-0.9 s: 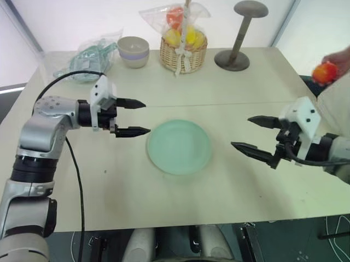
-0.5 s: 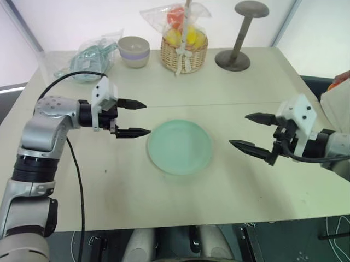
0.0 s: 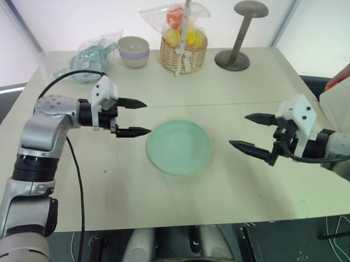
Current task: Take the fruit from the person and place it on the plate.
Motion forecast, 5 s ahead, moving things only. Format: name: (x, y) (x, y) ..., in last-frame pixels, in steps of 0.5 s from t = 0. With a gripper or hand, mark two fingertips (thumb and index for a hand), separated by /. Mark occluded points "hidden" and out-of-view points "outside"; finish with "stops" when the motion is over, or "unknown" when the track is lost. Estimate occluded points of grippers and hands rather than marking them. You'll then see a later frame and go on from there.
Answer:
red-yellow apple: (334, 92) (320, 61) (214, 41) (145, 39) (144, 42) (144, 43) (143, 42) (141, 41) (141, 41) (142, 42) (147, 53)
left gripper: (147, 106)/(151, 131) (148, 105)/(152, 130) (147, 98)/(153, 121) (126, 82)/(144, 97) (117, 60)/(144, 70) (124, 44)/(151, 53) (123, 39)/(149, 48) (129, 36)/(153, 45) (131, 37)/(155, 45) (132, 37)/(155, 46) (139, 49)/(160, 60)
right gripper: (244, 117)/(229, 141) (245, 118)/(229, 142) (248, 117)/(231, 140) (248, 94)/(227, 116) (244, 77)/(221, 98) (243, 77)/(219, 96) (245, 77)/(221, 96) (247, 77)/(223, 97) (249, 78)/(225, 98) (249, 80)/(225, 98) (247, 87)/(224, 107)
person's hand: (326, 85)/(335, 97) (309, 56)/(314, 71) (209, 28)/(212, 56) (145, 21)/(151, 56) (145, 26)/(152, 58) (143, 28)/(153, 58) (142, 28)/(152, 58) (141, 26)/(151, 58) (141, 27)/(152, 58) (145, 17)/(153, 59) (241, 32)/(244, 47)

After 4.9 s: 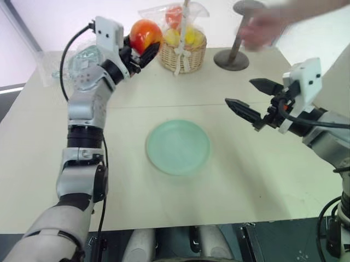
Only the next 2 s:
red-yellow apple: (146, 36) (151, 122) (166, 129) (177, 140) (190, 133)
left gripper: (136, 33)/(160, 41) (153, 110)/(157, 133) (167, 117)/(168, 140) (181, 128)/(178, 151) (186, 90)/(186, 115)
right gripper: (249, 81)/(225, 99) (236, 113)/(219, 136) (230, 128)/(216, 152) (230, 131)/(215, 155) (232, 132)/(217, 155)

